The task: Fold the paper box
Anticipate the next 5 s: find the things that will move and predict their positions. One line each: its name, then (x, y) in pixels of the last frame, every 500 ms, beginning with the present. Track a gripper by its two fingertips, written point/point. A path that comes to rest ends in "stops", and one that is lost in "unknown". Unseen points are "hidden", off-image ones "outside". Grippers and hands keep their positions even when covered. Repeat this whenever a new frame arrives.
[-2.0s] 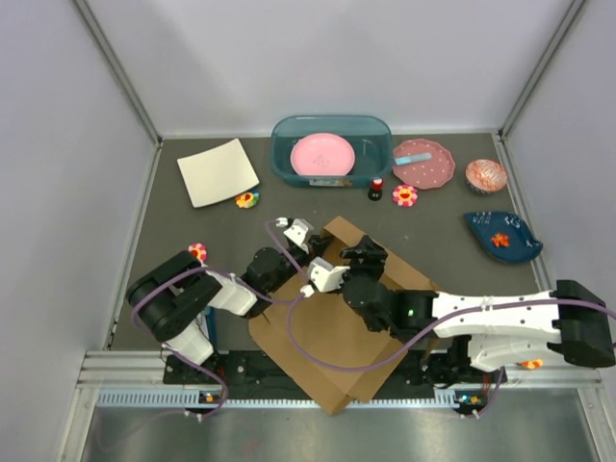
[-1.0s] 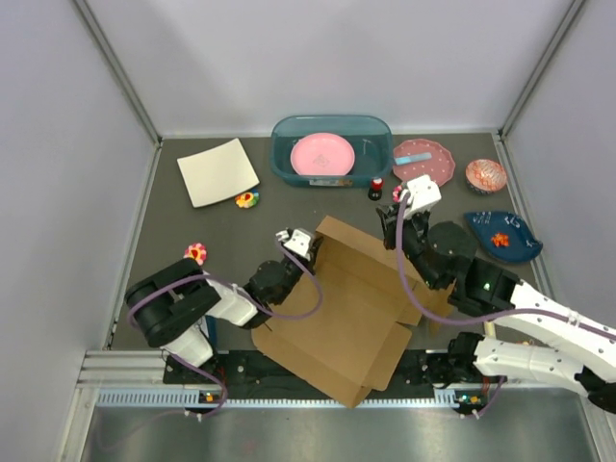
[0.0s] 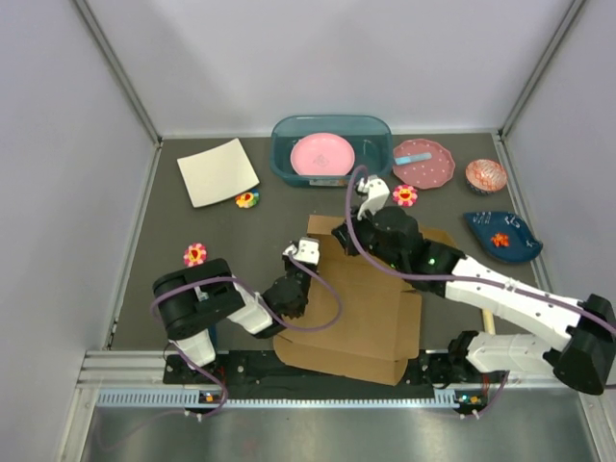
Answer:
brown cardboard box: (361, 298) (363, 295) (361, 294) (353, 298) (344, 305) (336, 305) (329, 303) (330, 301) (329, 295) (329, 289) (329, 285)
robot's left gripper: (307, 237)/(307, 237) (302, 239)/(307, 240) (305, 245)/(305, 245) (302, 235)/(302, 235) (299, 248)/(299, 248) (281, 257)/(281, 257) (275, 257)/(275, 257) (274, 254)/(274, 254) (272, 253)/(272, 253) (261, 251)/(261, 251) (263, 249)/(263, 249)
robot's right gripper: (334, 229)/(334, 229) (316, 229)/(316, 229) (320, 229)/(320, 229) (361, 201)/(369, 199) (405, 203)/(418, 201) (396, 231)/(419, 228) (384, 239)/(406, 235) (381, 232)/(387, 230) (368, 233)/(380, 232) (381, 248)/(402, 248) (373, 254)/(391, 255)

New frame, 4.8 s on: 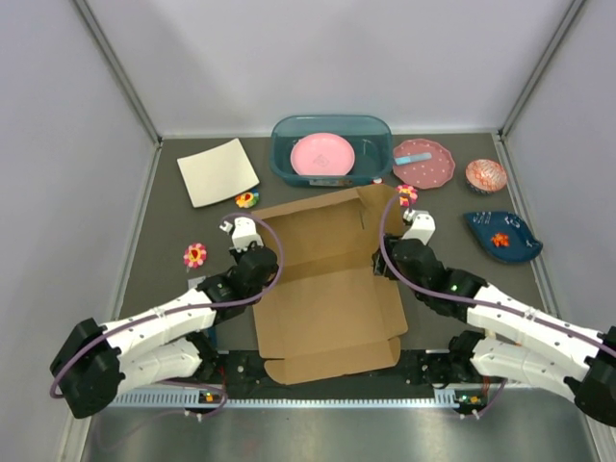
brown cardboard box: (329, 285) (328, 285) (331, 286) (333, 291) (332, 295) (328, 302) (325, 308) (324, 302) stops
robot's left gripper: (263, 250)/(263, 250) (265, 250)/(265, 250) (268, 251)/(268, 251) (272, 252)/(272, 252) (270, 252)/(270, 252) (273, 254)/(273, 254) stops
robot's right gripper: (375, 254)/(395, 255) (377, 254)/(381, 254) (373, 253)/(374, 253) (360, 258)/(371, 251) (410, 205)/(434, 204) (416, 207)/(433, 211) (387, 227)/(400, 227) (378, 237)/(393, 235) (375, 237)/(391, 234) (370, 230)/(387, 225) (370, 229)/(387, 223)

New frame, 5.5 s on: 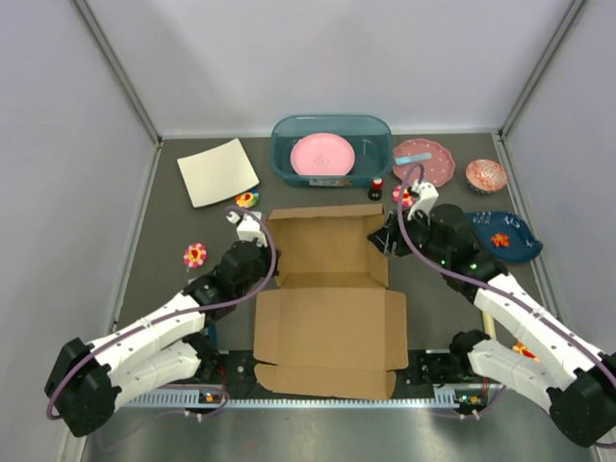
brown cardboard box: (330, 303) (331, 298) (337, 291) (340, 288) (340, 285) (341, 273) (341, 271) (344, 279) stops
robot's left gripper: (278, 251)/(278, 251) (279, 245)/(279, 245) (285, 239)/(285, 239) (284, 238)/(284, 238) (282, 237)/(282, 237) (282, 228)/(282, 228) (289, 225)/(289, 225) (294, 232)/(294, 232) (289, 237)/(289, 237) (283, 243)/(290, 243) (280, 237)/(307, 241)
robot's right gripper: (369, 235)/(384, 231) (378, 231)/(387, 229) (393, 222)/(394, 222) (392, 224)/(398, 223) (380, 232)/(401, 229) (374, 228)/(404, 223) (387, 238)/(415, 234) (397, 221)/(420, 224) (390, 209)/(409, 214) (383, 213)/(399, 216) (384, 213)/(400, 216)

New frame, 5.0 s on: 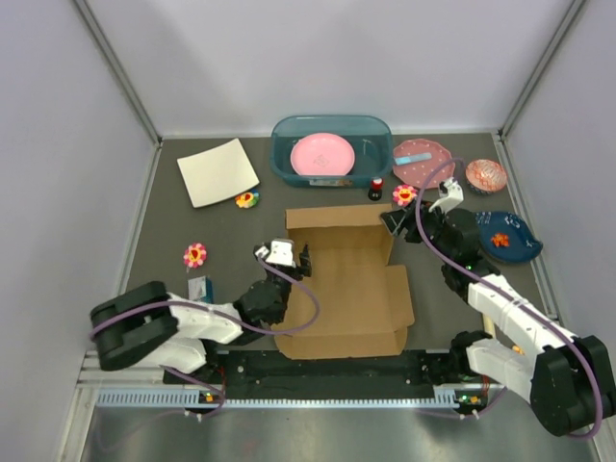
robot's left gripper: (280, 237)/(306, 241) (283, 234)/(310, 243) (273, 216)/(298, 215) (289, 224)/(303, 223) (292, 223)/(303, 222) (293, 222)/(304, 222) (293, 227)/(302, 226) (293, 229)/(300, 229) (295, 225)/(303, 224) (295, 224)/(303, 224) (282, 230)/(301, 228)
robot's right gripper: (384, 213)/(400, 216) (385, 215)/(401, 217) (386, 216)/(402, 218) (387, 219)/(403, 221) (387, 213)/(405, 216) (388, 218)/(400, 220) (391, 226)/(401, 227) (391, 231)/(403, 233) (390, 225)/(401, 228) (391, 226)/(401, 228) (394, 223)/(418, 227)

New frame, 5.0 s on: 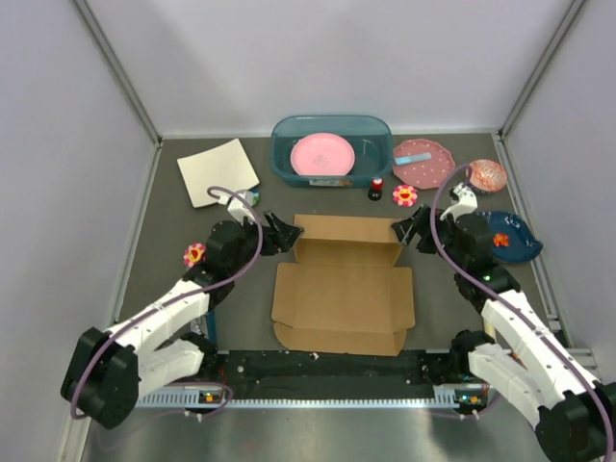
brown cardboard box: (345, 286) (345, 284) (345, 283) (345, 283) (345, 282) (336, 273) (318, 246) (330, 199) (355, 199) (385, 234) (382, 246)
robot's left gripper: (282, 230)/(301, 228) (258, 213)/(284, 210) (228, 258)/(253, 250) (220, 267)/(244, 257) (219, 269)/(242, 258) (217, 269)/(240, 257) (198, 247)/(222, 236) (189, 237)/(214, 226) (201, 242)/(224, 232) (245, 251)/(265, 250) (297, 281)/(307, 295)
robot's right gripper: (394, 224)/(417, 227) (387, 208)/(416, 204) (350, 241)/(370, 213) (340, 249)/(349, 221) (343, 231)/(346, 217) (347, 215)/(347, 215) (372, 174)/(372, 174) (408, 217)/(408, 217) (401, 254)/(401, 254) (400, 270)/(400, 270) (399, 281)/(399, 281)

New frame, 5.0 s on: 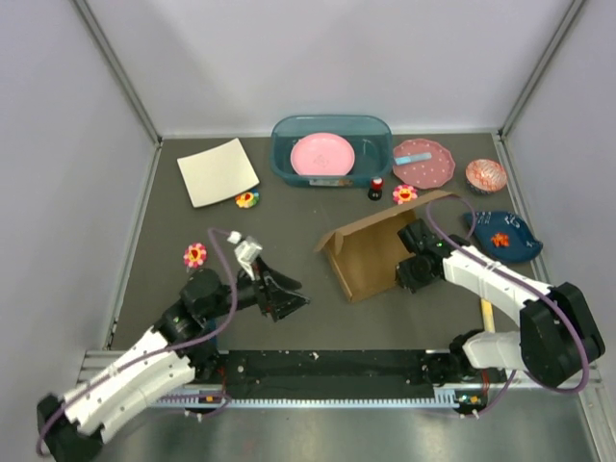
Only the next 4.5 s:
brown cardboard box: (382, 246) (380, 246) (358, 233) (339, 220) (343, 218) (336, 212) (329, 210) stops
robot's left gripper: (300, 284)/(311, 297) (339, 266)/(356, 279) (329, 227)/(352, 232) (299, 210)/(325, 210) (288, 194)/(316, 194) (278, 199)/(305, 196) (265, 201)/(292, 196) (256, 205)/(284, 200) (247, 247)/(271, 238) (240, 255)/(264, 246)
robot's right gripper: (399, 282)/(399, 282) (397, 280)/(397, 280) (381, 285)/(381, 285) (363, 273)/(380, 286) (402, 238)/(421, 248) (418, 241)/(434, 251) (389, 259)/(405, 265) (409, 240)/(427, 251) (424, 211)/(443, 227) (409, 193)/(425, 208)

